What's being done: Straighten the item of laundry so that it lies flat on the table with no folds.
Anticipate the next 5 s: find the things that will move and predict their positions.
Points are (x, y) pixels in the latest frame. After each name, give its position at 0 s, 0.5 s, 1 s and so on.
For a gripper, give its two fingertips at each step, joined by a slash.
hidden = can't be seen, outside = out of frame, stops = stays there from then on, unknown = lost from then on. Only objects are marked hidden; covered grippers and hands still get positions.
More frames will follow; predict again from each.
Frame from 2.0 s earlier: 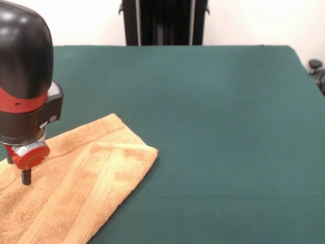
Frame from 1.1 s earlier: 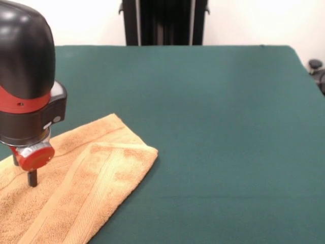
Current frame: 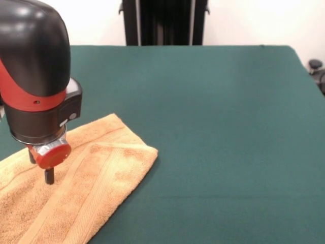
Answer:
orange towel: (67, 183) (67, 183) (67, 183) (67, 183) (68, 183) (69, 186) (73, 192) (78, 201) (84, 207) (89, 208) (89, 208)
gripper: (46, 179)/(35, 164) (45, 179)/(34, 163) (49, 181)/(38, 165) (50, 184)/(39, 169) (51, 186)/(40, 170) (52, 190)/(41, 174) (51, 203)/(40, 186) (50, 231)/(40, 213) outside/(48, 235) outside/(64, 233) (77, 217)/(72, 199)

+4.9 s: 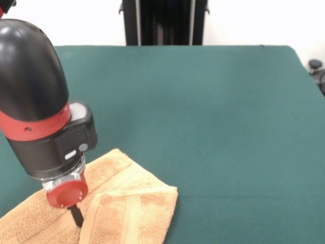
orange towel: (89, 208) (88, 208) (87, 207) (86, 206) (82, 203) stops
gripper: (76, 224)/(71, 205) (77, 203)/(71, 186) (71, 202)/(66, 185) (68, 198)/(64, 181) (63, 178)/(60, 162) (63, 169)/(60, 153) (61, 170)/(58, 154) (59, 171)/(55, 155) (70, 163)/(67, 147) (76, 161)/(73, 146) (76, 162)/(71, 147)

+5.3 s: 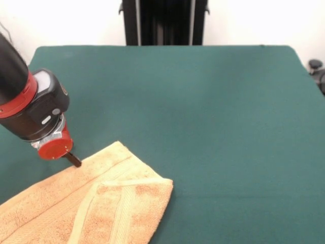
gripper: (76, 162)/(70, 147) (76, 161)/(71, 145) (87, 155)/(81, 140) (83, 159)/(77, 144) (41, 190)/(31, 175) (41, 190)/(28, 178) (40, 189)/(30, 177) (40, 185)/(37, 174) (69, 177)/(62, 166) (94, 162)/(85, 152) (93, 163)/(84, 153)

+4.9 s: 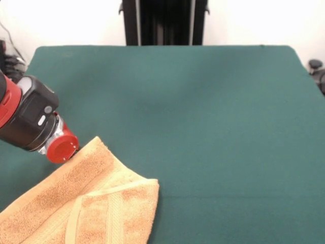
orange towel: (83, 202) (83, 202) (83, 203) (83, 206) (83, 206) (83, 206) (83, 206) (83, 206) (83, 206) (85, 208) (89, 213)
gripper: (93, 163)/(84, 153) (92, 161)/(84, 151) (78, 140)/(70, 130) (62, 131)/(56, 121) (60, 158)/(55, 148) (60, 159)/(55, 149) (61, 160)/(55, 149) (63, 161)/(57, 150) (63, 162)/(57, 151) (60, 168)/(60, 154) (67, 205)/(78, 188)

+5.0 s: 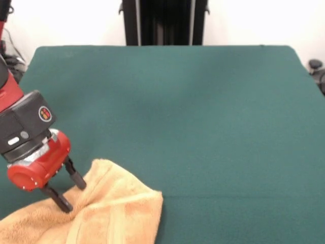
orange towel: (90, 213) (94, 216) stops
gripper: (67, 204)/(78, 187) (79, 212)/(90, 194) (139, 149)/(137, 132) (146, 134)/(141, 118) (143, 143)/(137, 128) (141, 146)/(134, 131) (135, 151)/(128, 135) (126, 158)/(120, 142) (110, 170)/(105, 153) (97, 174)/(93, 156) (91, 172)/(88, 154)

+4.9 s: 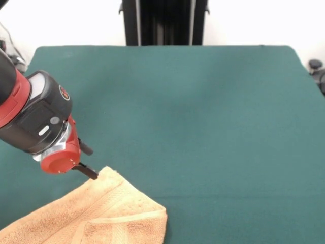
orange towel: (95, 218) (95, 218) (95, 218) (95, 218) (94, 218) (95, 218) (92, 220) (91, 219) (88, 215) (92, 220) (92, 220)
gripper: (94, 174)/(90, 156) (88, 169)/(84, 151) (76, 162)/(72, 145) (69, 173)/(67, 155) (63, 185)/(60, 168) (30, 222)/(28, 204) outside outside outside outside outside

